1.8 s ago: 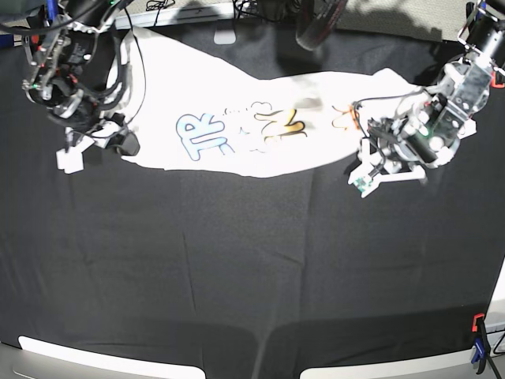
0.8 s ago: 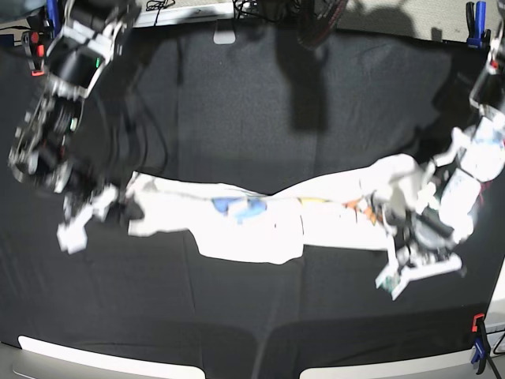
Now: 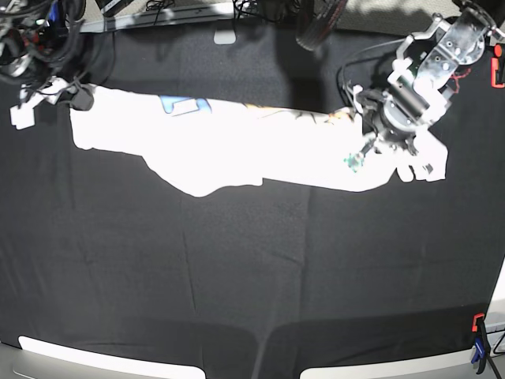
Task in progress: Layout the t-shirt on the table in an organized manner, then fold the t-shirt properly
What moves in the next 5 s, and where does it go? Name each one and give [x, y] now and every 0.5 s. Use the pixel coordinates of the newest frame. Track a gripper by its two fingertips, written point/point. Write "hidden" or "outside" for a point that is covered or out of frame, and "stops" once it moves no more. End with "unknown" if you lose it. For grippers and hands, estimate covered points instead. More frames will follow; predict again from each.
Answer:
white printed t-shirt: [249, 142] [241, 134] [245, 134] [248, 133] [252, 136] [262, 141] [280, 192] [297, 185] [309, 173] stops
robot's left gripper: [379, 155]/[377, 153] [380, 157]/[377, 155] [379, 157]/[377, 155] [380, 157]/[377, 155] [380, 157]/[377, 155] [407, 186]/[405, 185] [450, 235]/[447, 234] [454, 239]/[452, 238] [441, 223]/[438, 222] stops
robot's right gripper: [83, 106]/[76, 102] [65, 150]/[57, 146] [150, 146]/[133, 148] [180, 142]/[163, 147] [195, 137]/[185, 141] [192, 153]/[191, 153] [146, 230]/[145, 230] [101, 220]/[100, 220] [221, 220]/[201, 232] [272, 213]/[252, 225] [283, 198]/[265, 209]

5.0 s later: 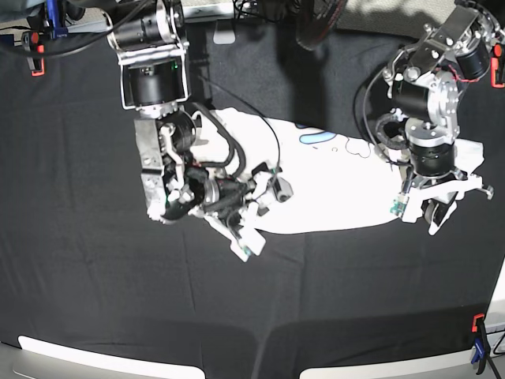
white printed t-shirt: [309, 173] [309, 173] [308, 173] [308, 173] [306, 171] [311, 172] [306, 174] [286, 178] [278, 180] stops
robot's left gripper: [441, 223]/[438, 222] [441, 223]/[438, 222] [441, 223]/[438, 222] [441, 223]/[438, 222] [458, 216]/[442, 212] [449, 218]/[438, 211] [452, 207]/[442, 199] [437, 193]/[427, 184] [418, 142]/[405, 117] [403, 154]/[389, 132] [372, 139]/[359, 114]
robot's right gripper: [283, 198]/[265, 209] [274, 199]/[256, 211] [288, 178]/[271, 188] [282, 182]/[281, 183] [280, 184]/[279, 185] [278, 178]/[277, 179] [219, 171]/[218, 172] [104, 198]/[103, 198] [92, 199]/[91, 199] stops

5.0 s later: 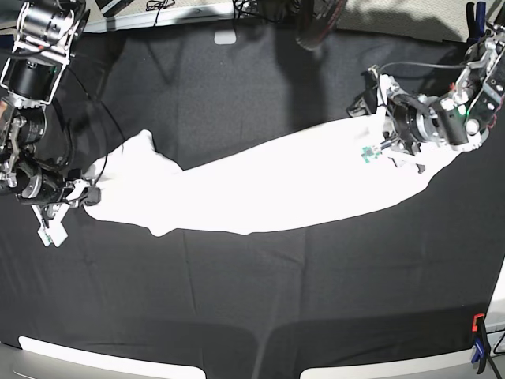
white printed t-shirt: [280, 178] [280, 178] [282, 180] [282, 180] [264, 199] [264, 198] [264, 189] [263, 167] [254, 157] [241, 157] [243, 171]
robot's left gripper: [372, 139]/[359, 114] [391, 130]/[378, 110] [388, 133]/[386, 128] [385, 131]/[381, 125] [420, 169]/[419, 168] [420, 230]/[419, 229] [418, 184]/[417, 183] [426, 129]/[425, 128] [448, 89]/[447, 88] [497, 143]/[495, 143] outside
robot's right gripper: [93, 197]/[92, 197] [93, 197]/[92, 197] [106, 211]/[105, 211] [111, 208]/[110, 208] [105, 244]/[104, 244] [104, 258]/[103, 258] [108, 193]/[108, 193] [70, 137]/[69, 138] [10, 120]/[9, 120] [5, 137]/[4, 137] outside

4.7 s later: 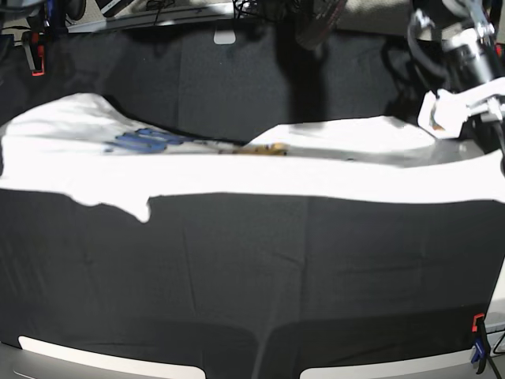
white printed t-shirt: [237, 159] [247, 178] [256, 197] [241, 171] [229, 167] [244, 195] [255, 223] [250, 248] [253, 243] stops
robot's left gripper: outside outside outside [455, 216]/[454, 215] [387, 228]/[386, 227] [364, 271]/[363, 270] [371, 313]/[370, 312] [369, 342]/[368, 342] [370, 346]/[365, 343] [368, 350]/[363, 346] outside
robot's right gripper: outside outside outside [18, 213]/[17, 214] [56, 240]/[55, 240] [73, 272]/[72, 272] [91, 316]/[90, 316] [85, 356]/[84, 355] [89, 363]/[71, 356] [92, 354]/[74, 348] [104, 330]/[87, 325]

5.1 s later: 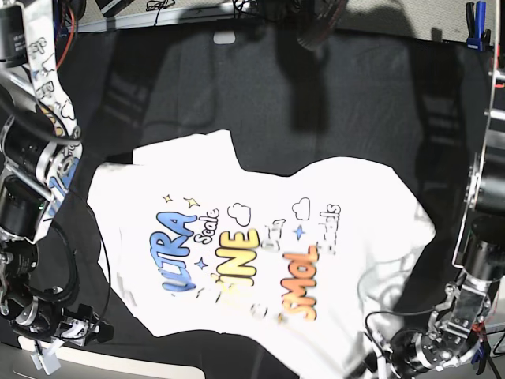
robot's left gripper: outside/[352, 376] outside/[374, 374] [339, 335]/[327, 326] [351, 233]/[340, 219] [358, 170]/[348, 157] [362, 175]/[351, 162] [385, 175]/[372, 164] [385, 175]/[372, 164] [385, 175]/[372, 164] [384, 176]/[371, 165] [376, 176]/[363, 165]
robot's right gripper: [103, 330]/[86, 324] [105, 331]/[88, 325] [139, 298]/[123, 295] [170, 214]/[153, 220] [184, 135]/[166, 156] [182, 118]/[172, 143] [177, 129]/[168, 150] [185, 149]/[177, 166] [182, 141]/[174, 157] [136, 142]/[130, 159] [150, 139]/[145, 157]

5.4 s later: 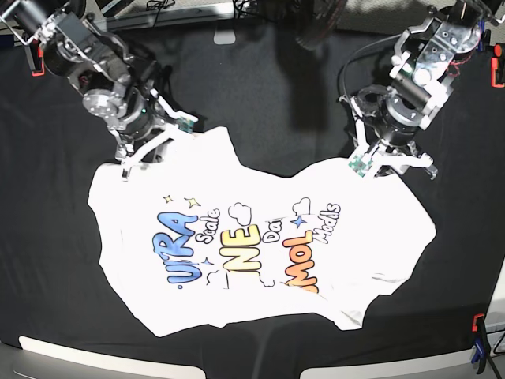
white printed t-shirt: [250, 235] [250, 233] [247, 232] [243, 233] [244, 234] [241, 236] [238, 239] [238, 239] [238, 239] [238, 239] [233, 240]
robot's left gripper: [376, 176]/[363, 165] [377, 176]/[364, 166] [380, 164]/[369, 152] [357, 161]/[345, 150] [367, 171]/[356, 162] [385, 218]/[372, 209] [371, 262]/[360, 254] [392, 274]/[379, 267] [406, 205]/[391, 200] [388, 208]/[373, 204] [412, 235]/[399, 231]
robot's right gripper: [157, 140]/[153, 157] [157, 153]/[156, 155] [123, 158]/[122, 159] [104, 161]/[104, 163] [107, 163]/[106, 164] stops

